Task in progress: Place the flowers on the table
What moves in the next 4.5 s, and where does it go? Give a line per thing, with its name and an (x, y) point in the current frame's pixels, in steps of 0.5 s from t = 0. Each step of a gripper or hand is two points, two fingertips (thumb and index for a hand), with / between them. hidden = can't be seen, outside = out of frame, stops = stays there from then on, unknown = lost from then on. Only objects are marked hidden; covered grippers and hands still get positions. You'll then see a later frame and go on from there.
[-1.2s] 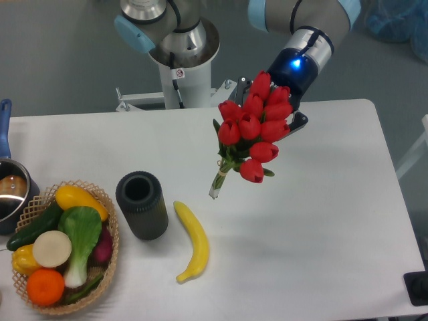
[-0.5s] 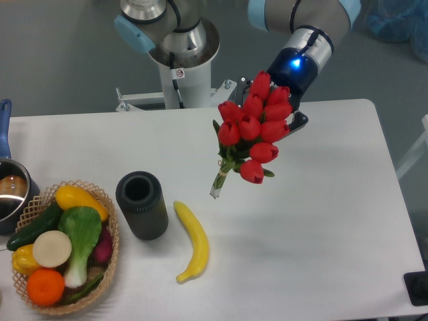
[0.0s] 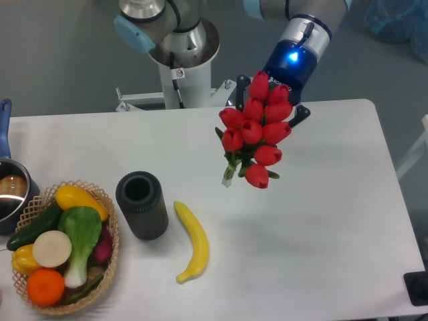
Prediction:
red tulip bouquet: (256, 130) (258, 150) (260, 171) (269, 180) (270, 190) (271, 196) (270, 198) (271, 198) (271, 198) (277, 197)
dark cylindrical vase: (142, 205) (142, 205) (142, 205) (142, 205) (142, 205) (142, 205) (144, 204) (151, 204) stops
human hand: outside outside outside outside outside (131, 269)/(125, 237) (117, 245)/(122, 212) (113, 262)/(128, 235) (110, 320)/(114, 298) outside
gripper: (256, 149)/(238, 139) (274, 156)/(255, 151) (269, 171)/(253, 167) (285, 172)/(270, 168) (284, 185)/(268, 181) (282, 190)/(268, 186) (281, 193)/(265, 188) (295, 194)/(267, 186) (301, 194)/(268, 185) (311, 190)/(277, 182)

